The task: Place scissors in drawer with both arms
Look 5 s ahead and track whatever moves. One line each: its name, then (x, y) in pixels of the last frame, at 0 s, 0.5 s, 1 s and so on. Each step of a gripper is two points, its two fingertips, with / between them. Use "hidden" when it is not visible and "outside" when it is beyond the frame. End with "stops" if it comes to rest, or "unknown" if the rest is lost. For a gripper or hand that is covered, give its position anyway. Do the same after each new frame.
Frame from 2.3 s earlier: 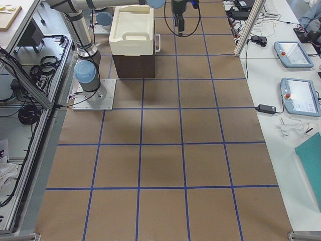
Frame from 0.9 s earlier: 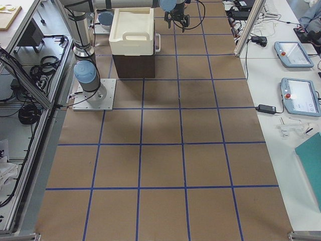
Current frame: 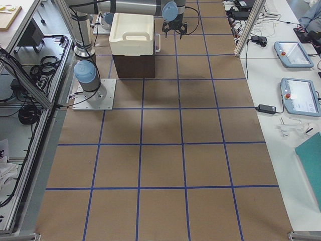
robot's left gripper: outside outside (187, 2)/(178, 4) (189, 6)/(180, 7) (190, 8)/(180, 9) (188, 10)/(181, 10) (187, 10)/(183, 9) (187, 7)/(184, 7) (186, 2)/(183, 2) outside outside
robot's right gripper: (166, 37)/(180, 39) (167, 37)/(179, 39) (165, 39)/(177, 41) (161, 38)/(173, 41) (158, 41)/(170, 44) (157, 42)/(169, 45) (156, 43)/(167, 47) (157, 43)/(169, 46) stops

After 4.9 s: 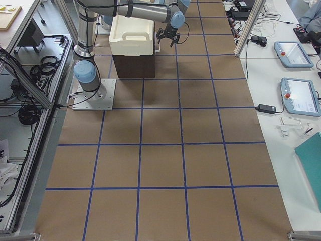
wooden drawer with white handle: (144, 45) (146, 45) (150, 45) (154, 45) (159, 46) (163, 46) (167, 45) stops
robot's left gripper: outside outside outside outside outside outside outside outside outside outside (187, 5)/(183, 5)
robot's right gripper: (159, 44)/(170, 47) (162, 43)/(173, 46) (166, 43)/(177, 45) (169, 44)/(181, 45) (175, 44)/(187, 45) (180, 45)/(192, 46) (183, 44)/(196, 44) (184, 44)/(196, 45) (186, 40)/(199, 40) (186, 31)/(200, 31) (182, 27)/(198, 28)

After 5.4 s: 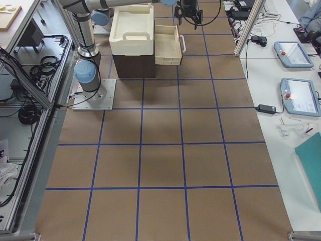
orange and grey scissors: hidden (177, 17) (174, 22) (170, 27) (167, 33) (167, 39) stops
robot's left gripper: (185, 10)/(181, 11) (182, 16)/(177, 17) (176, 25)/(171, 25) (171, 31)/(167, 31) (169, 33)/(165, 33) (173, 32)/(163, 31) (176, 21)/(166, 23) (182, 1)/(175, 6) outside outside outside
robot's right gripper: (181, 25)/(195, 29) (180, 22)/(191, 29) (174, 22)/(182, 31) (170, 23)/(176, 33) (169, 25)/(174, 34) (169, 25)/(174, 34) (169, 25)/(174, 34) (169, 24)/(174, 34) (169, 25)/(174, 34) (172, 24)/(176, 34) (175, 24)/(178, 34)

